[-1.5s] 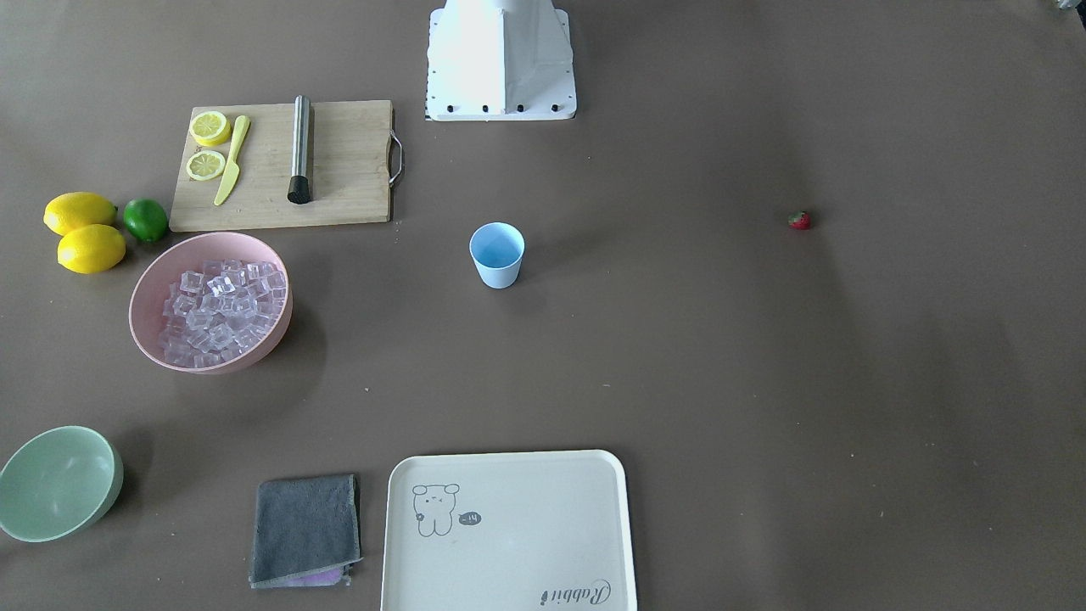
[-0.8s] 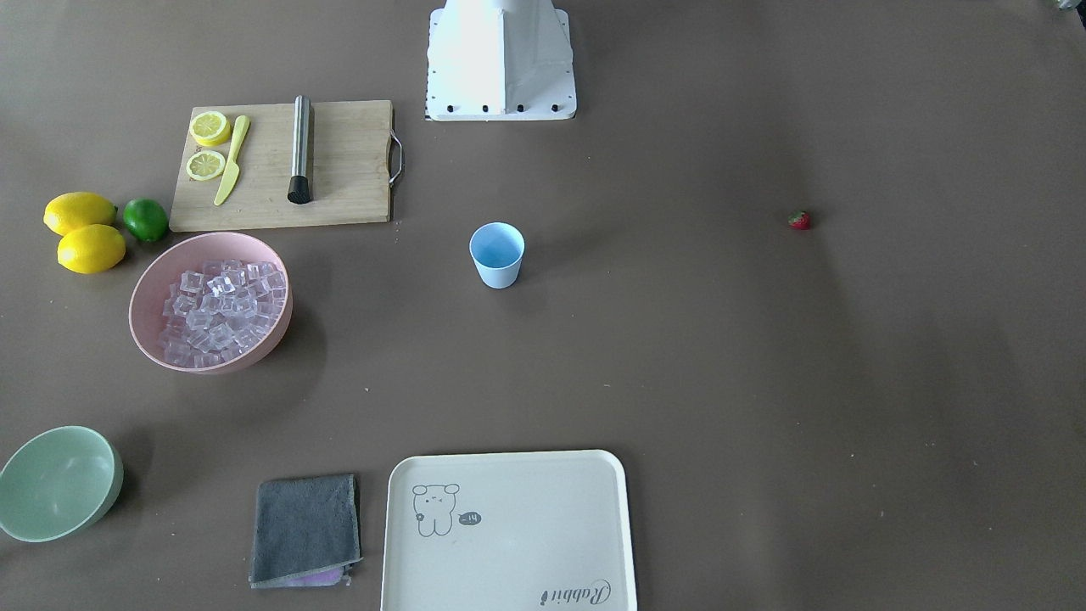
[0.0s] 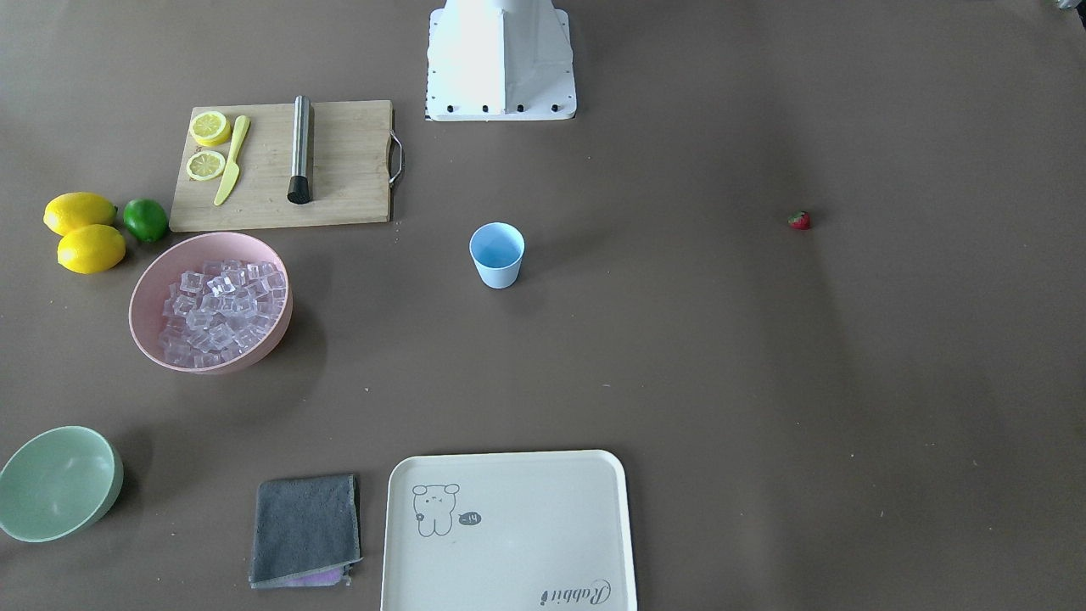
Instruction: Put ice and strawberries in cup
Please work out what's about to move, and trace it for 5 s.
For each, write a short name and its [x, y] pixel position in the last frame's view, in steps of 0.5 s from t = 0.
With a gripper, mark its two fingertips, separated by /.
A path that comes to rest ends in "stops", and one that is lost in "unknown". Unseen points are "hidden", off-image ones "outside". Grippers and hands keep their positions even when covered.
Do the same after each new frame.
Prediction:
clear ice cube: [219, 285] [219, 285] [219, 285] [219, 285] [219, 285] [219, 285] [219, 285] [239, 280] [263, 273] [287, 267] [385, 243]
robot's left gripper: outside outside outside outside stops
robot's right gripper: outside outside outside [120, 265]/[50, 268] [233, 265]/[168, 266] [242, 269]/[188, 271] [231, 277]/[206, 279] [237, 286]/[212, 290] [222, 290]/[206, 292] [262, 277]/[245, 278] [417, 246]/[401, 245]

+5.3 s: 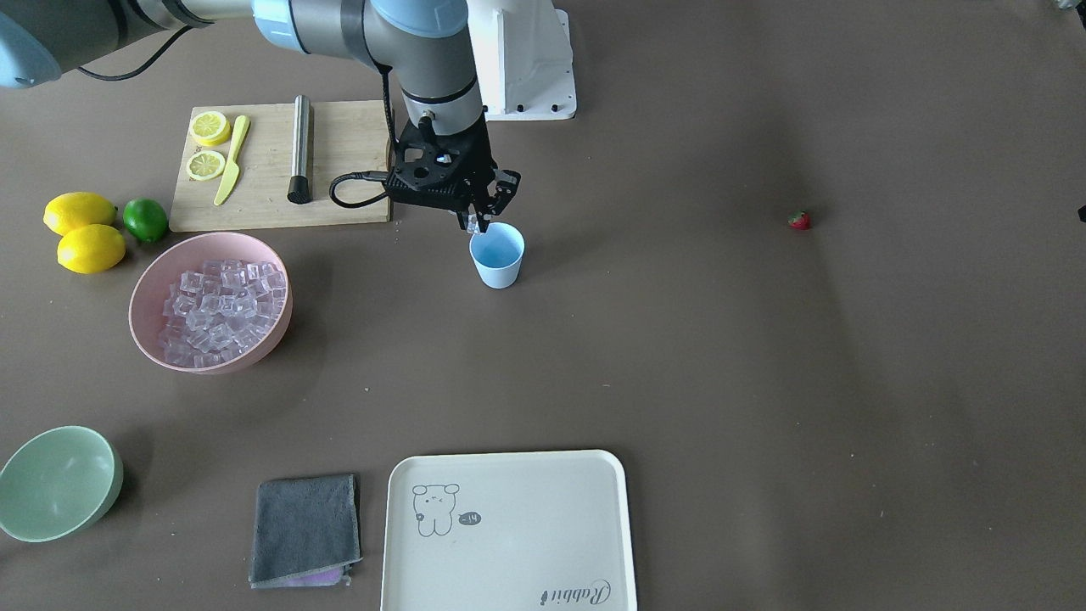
robot's right gripper: [481, 230]/[466, 228] [498, 222]/[483, 220] [495, 231]/[480, 229] [498, 239]/[483, 237] [509, 242]/[469, 236] [451, 271]/[385, 266] [323, 294]/[255, 298] [238, 308]/[168, 314] [213, 311]/[156, 316] [219, 312]/[177, 316] [216, 312]/[185, 318]

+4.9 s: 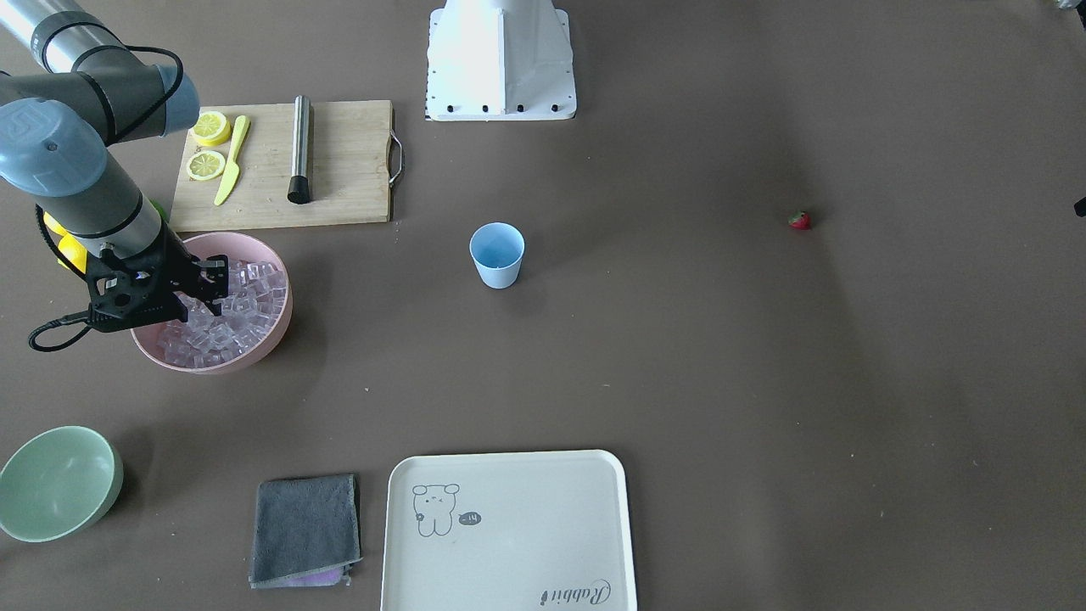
clear ice cube: [200, 317] [197, 319] [194, 321] [214, 316] [263, 302] [311, 287] [364, 273] [425, 260] [486, 247] hidden hidden
robot's right gripper: [220, 311]/[186, 317] [203, 318]/[173, 326] [204, 319]/[175, 327] [209, 317]/[182, 324] [205, 312]/[186, 317] [251, 297]/[232, 300] [405, 268]/[388, 266] [497, 238]/[481, 235] [503, 233]/[485, 230] [500, 236]/[443, 229] [399, 273]/[330, 274]

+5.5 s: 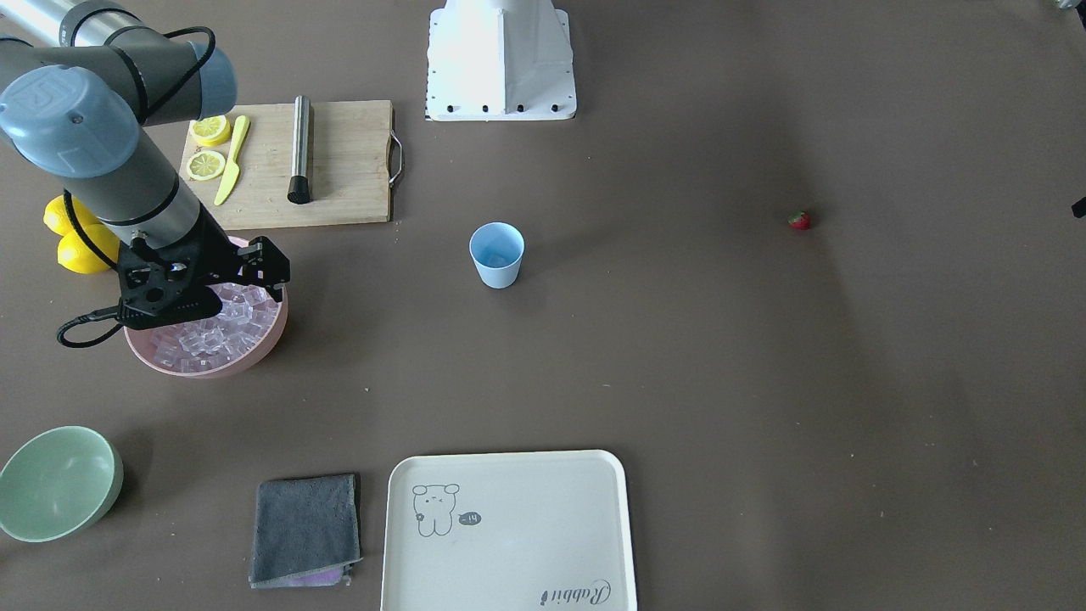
clear ice cube: [231, 324] [231, 324] [231, 324] [231, 324] [231, 324] [231, 324] [229, 322] [224, 316] [293, 293] [396, 262] [484, 236]
robot's right gripper: [281, 297]/[209, 309] [245, 303]/[175, 317] [243, 311]/[179, 323] [253, 312]/[195, 321] [248, 316]/[203, 323] [250, 318]/[210, 324] [243, 319]/[224, 322] [237, 314]/[218, 317] [272, 289]/[253, 292] [422, 253]/[404, 251] [499, 234]/[483, 230]

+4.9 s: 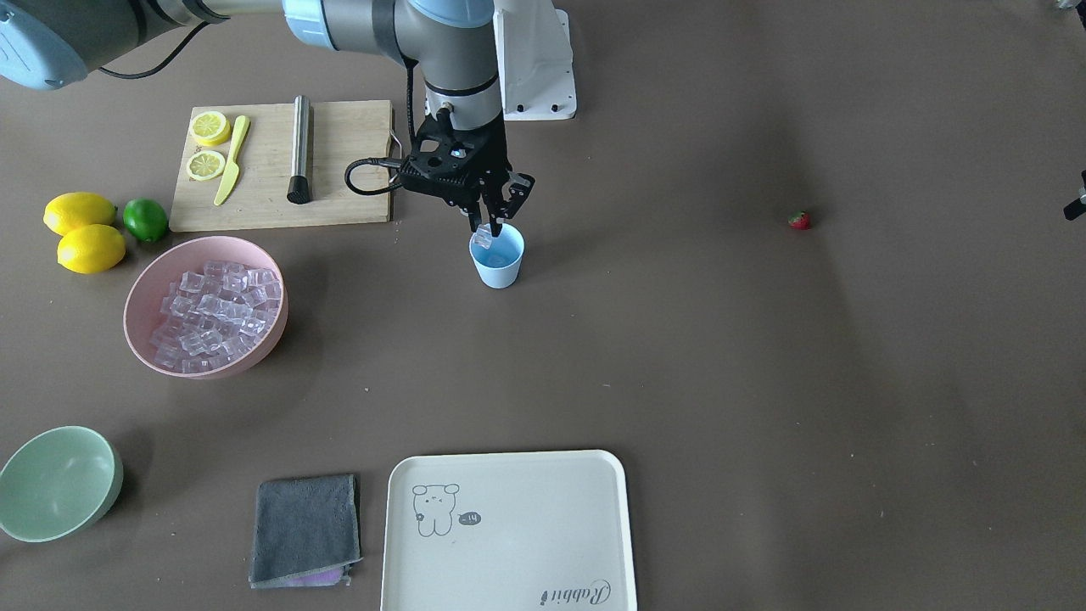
robot's left gripper: outside/[1066, 217] outside/[1065, 218] outside/[1064, 218] outside/[1054, 225] [1013, 259]/[951, 240] [880, 260]/[824, 245] [832, 251]/[778, 239] [825, 240]/[772, 228] [826, 224]/[776, 212] stops
robot's right gripper: [495, 234]/[479, 231] [503, 234]/[485, 230] [498, 235]/[437, 226] [343, 280]/[270, 281] [116, 296]/[31, 311] outside outside stops

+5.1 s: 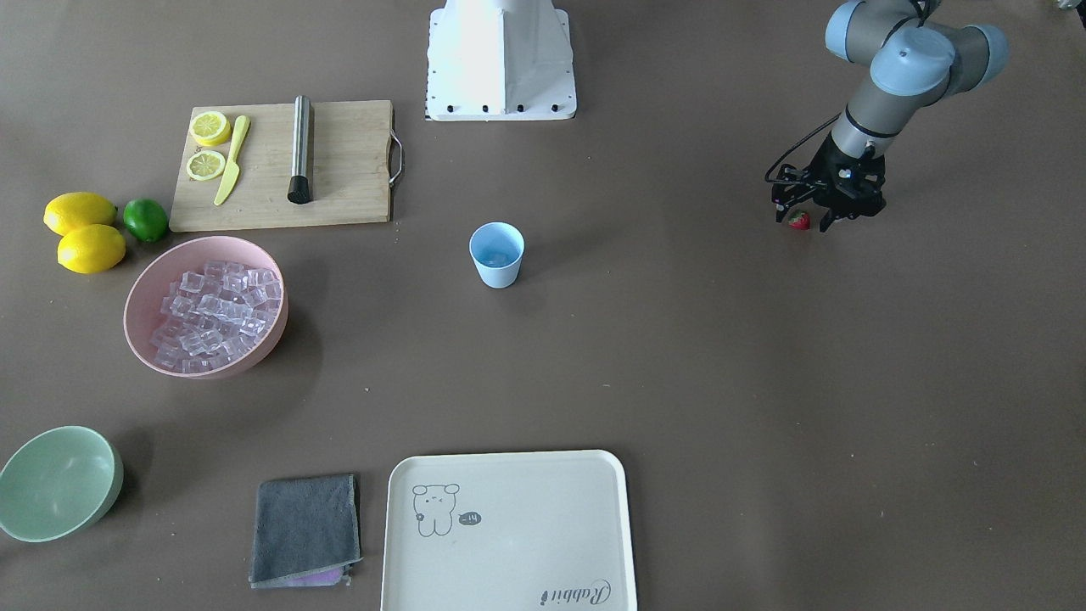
red strawberry: [801, 221] [782, 215] [730, 212] [604, 218] [550, 212] [513, 209] [510, 228] [506, 247] [504, 258] stops
robot's left gripper: [819, 227]/[779, 217] [804, 225]/[785, 220] [744, 221]/[725, 214] [607, 227]/[588, 220] [538, 213]/[519, 205] [517, 215]/[497, 207] [511, 221]/[490, 213] [531, 222]/[476, 201] [551, 230]/[497, 211] [707, 272]/[653, 252] [936, 292]/[876, 268]

